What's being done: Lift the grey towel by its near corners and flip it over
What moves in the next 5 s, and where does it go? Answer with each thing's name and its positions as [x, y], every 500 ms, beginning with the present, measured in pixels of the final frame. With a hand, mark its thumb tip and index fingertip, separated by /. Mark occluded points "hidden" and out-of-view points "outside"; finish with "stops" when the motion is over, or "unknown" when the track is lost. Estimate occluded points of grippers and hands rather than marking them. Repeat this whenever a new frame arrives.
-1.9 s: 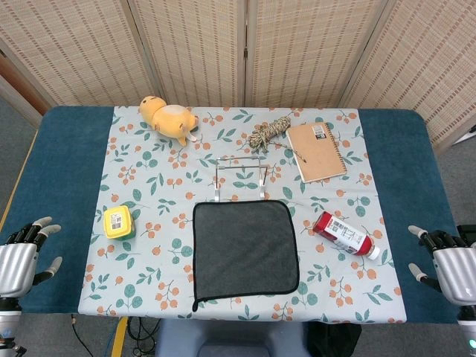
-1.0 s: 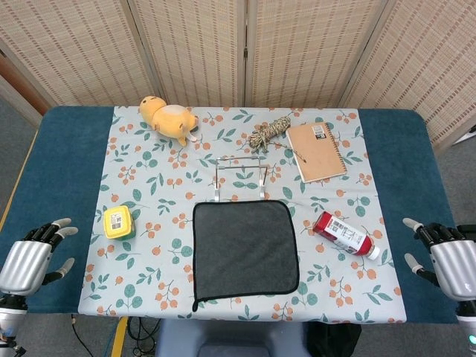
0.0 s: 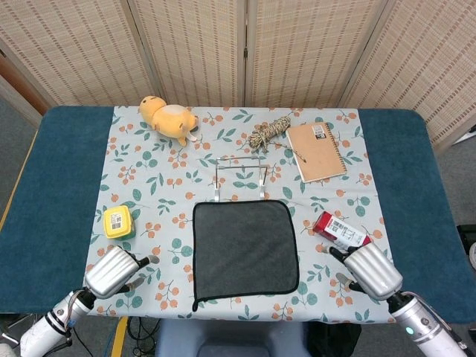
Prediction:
left robot hand: [144, 279]/[158, 261] [169, 291]/[183, 277] [187, 297]/[200, 287] [192, 297]/[205, 287] [196, 296]/[210, 285] [202, 295]/[212, 288] [207, 294]/[212, 290] [210, 294]/[214, 291] [210, 294]/[214, 292] [209, 292]/[214, 289] [208, 282]/[216, 275]
right robot hand: [338, 275]/[324, 249] [324, 283]/[308, 262] [317, 286]/[301, 267] [319, 286]/[302, 267] [320, 285]/[305, 266] [320, 285]/[305, 266] [315, 287]/[301, 270] [305, 292]/[291, 278] [296, 288]/[285, 277] [289, 283]/[281, 276] [286, 279]/[277, 271]

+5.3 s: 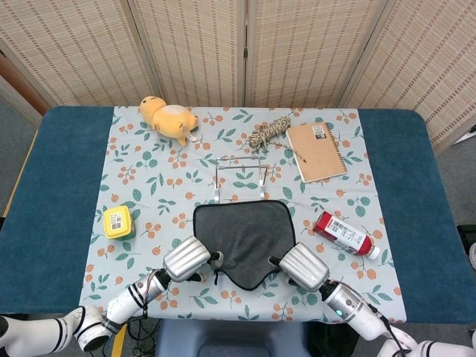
grey and blue towel: [245, 240] [245, 222] [244, 202] [240, 180] [237, 168] [239, 170] [237, 167] [245, 176] stops
left robot hand: [207, 276]/[216, 266] [213, 230]/[219, 220] [218, 186]/[222, 177] [216, 154]/[218, 146] [205, 136]/[204, 127] [204, 137]/[203, 129] [193, 135]/[195, 124] [189, 151]/[194, 115] [183, 158]/[187, 117] [148, 166]/[149, 127] [95, 193]/[92, 156]
right robot hand: [284, 276]/[275, 268] [286, 237]/[282, 228] [284, 201]/[280, 194] [275, 172]/[271, 164] [270, 153]/[267, 145] [269, 150]/[265, 141] [265, 148]/[261, 138] [266, 161]/[257, 122] [277, 162]/[269, 127] [309, 183]/[304, 159] [356, 217]/[353, 197]

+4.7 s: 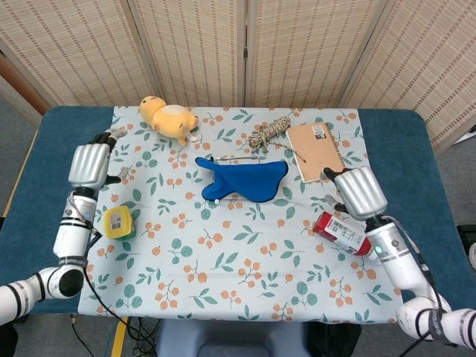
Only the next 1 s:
left robot hand: [126, 169]/[126, 132] [74, 209]/[69, 172] [62, 238]/[56, 201]
right robot hand: [327, 197]/[322, 176] [375, 231]/[373, 210] [405, 252]/[406, 233]

